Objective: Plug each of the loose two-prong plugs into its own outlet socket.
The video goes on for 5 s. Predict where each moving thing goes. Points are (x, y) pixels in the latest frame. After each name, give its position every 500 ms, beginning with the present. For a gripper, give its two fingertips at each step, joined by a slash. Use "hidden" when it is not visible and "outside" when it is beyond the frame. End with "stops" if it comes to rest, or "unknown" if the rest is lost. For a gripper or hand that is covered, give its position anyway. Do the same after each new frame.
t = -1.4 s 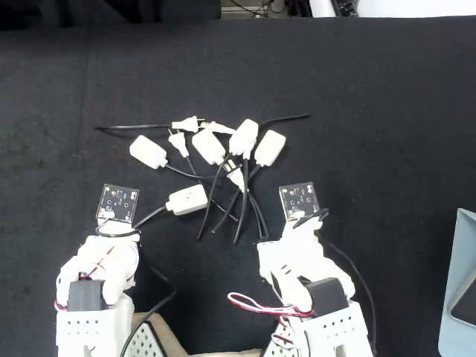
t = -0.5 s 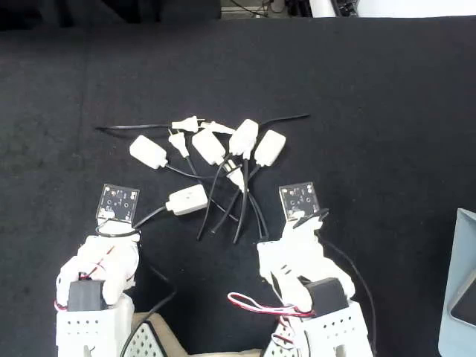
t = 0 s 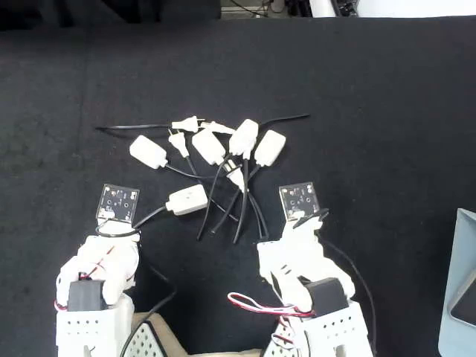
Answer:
right gripper: (283, 232)/(291, 231) (283, 232)/(291, 231) (283, 232)/(291, 231) (284, 229)/(295, 229) (293, 216)/(317, 218) (303, 197)/(336, 200) (291, 184)/(329, 183) (262, 162)/(293, 157) (244, 151)/(271, 145) (237, 153)/(262, 146) (239, 156)/(261, 149)

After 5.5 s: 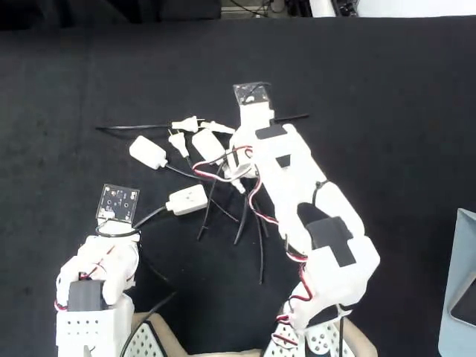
right gripper: (241, 155)/(257, 150) (243, 152)/(254, 149) (280, 162)/(292, 160) (322, 184)/(334, 187) (303, 205)/(314, 205) (307, 212)/(314, 205) (308, 217)/(313, 207) (295, 209)/(301, 199) (284, 196)/(293, 186) (276, 195)/(291, 184) (271, 195)/(288, 186)

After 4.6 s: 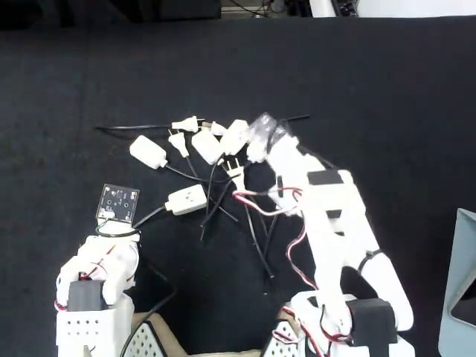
white two-prong plug with black cord: hidden hidden (273, 194) (272, 193) (271, 190) (275, 187) (287, 174) hidden hidden hidden (293, 178)
right gripper: (274, 196)/(290, 184) (271, 195)/(288, 187) (267, 194)/(286, 189) (266, 192)/(283, 188) (266, 189)/(280, 186) (269, 185)/(281, 182) (285, 177)/(293, 169) (292, 176)/(298, 165) (292, 181)/(295, 169) (290, 182)/(300, 174) (286, 179)/(308, 179)

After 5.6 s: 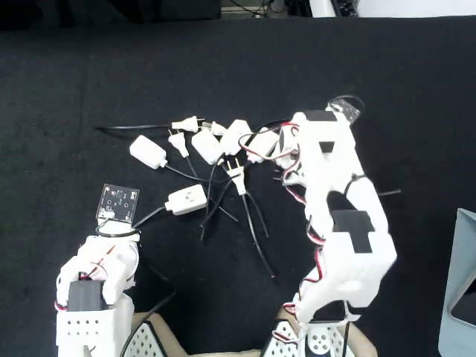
white two-prong plug with black cord: (292, 178) (294, 170) (295, 181) (296, 192) (297, 212) (297, 220) (297, 220) (299, 215) (302, 207) (309, 191) (264, 190)
right gripper: (286, 170)/(301, 184) (291, 164)/(298, 176) (291, 177)/(300, 183) (291, 191)/(302, 190) (291, 212)/(303, 207) (291, 219)/(303, 215) (291, 219)/(303, 216) (293, 215)/(305, 211) (297, 207)/(309, 204) (304, 194)/(316, 191) (257, 196)/(270, 190)

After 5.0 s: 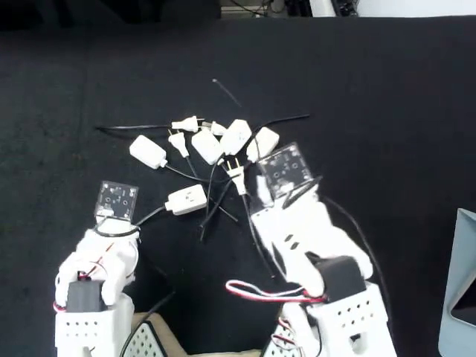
white two-prong plug with black cord: (264, 190) (216, 194) (196, 202) (200, 205) (213, 206) (233, 200) (252, 194) (261, 192) stops
left gripper: (115, 225)/(122, 226) (103, 165)/(107, 165) (120, 161)/(152, 160) (154, 170)/(185, 175) (168, 177)/(198, 188) (158, 186)/(185, 196) (148, 194)/(172, 204) (157, 201)/(178, 215) (174, 206)/(193, 225) (173, 207)/(189, 225) (171, 209)/(185, 225)
right gripper: (257, 196)/(270, 190) (207, 197)/(222, 190) (187, 206)/(202, 193) (192, 209)/(205, 198) (206, 210)/(218, 201) (224, 203)/(238, 194) (242, 195)/(258, 188) (249, 193)/(266, 186) stops

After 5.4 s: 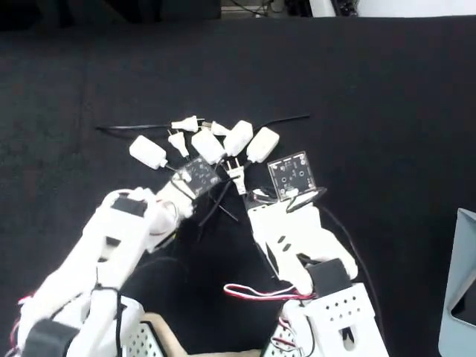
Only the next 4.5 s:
white two-prong plug with black cord: (261, 196) (261, 196) (261, 196) (260, 195) (258, 195) (247, 195) (210, 194) hidden hidden hidden
white outlet socket with black cord: hidden (165, 222) (158, 216) (160, 216) (168, 213) (174, 210) (174, 210) (174, 210) (173, 212) (173, 215)
left gripper: (170, 210)/(181, 225) (154, 216)/(170, 233) (145, 209)/(160, 224) (148, 210)/(166, 224) (148, 203)/(169, 215) (140, 198)/(165, 207) (106, 197)/(140, 200) (96, 200)/(130, 199) stops
right gripper: (250, 196)/(266, 190) (250, 196)/(266, 190) (250, 196)/(266, 190) (249, 196)/(265, 190) (248, 196)/(263, 190) (237, 196)/(252, 189) (197, 198)/(211, 190) (180, 208)/(191, 199) (174, 212)/(184, 203) (172, 215)/(183, 205)

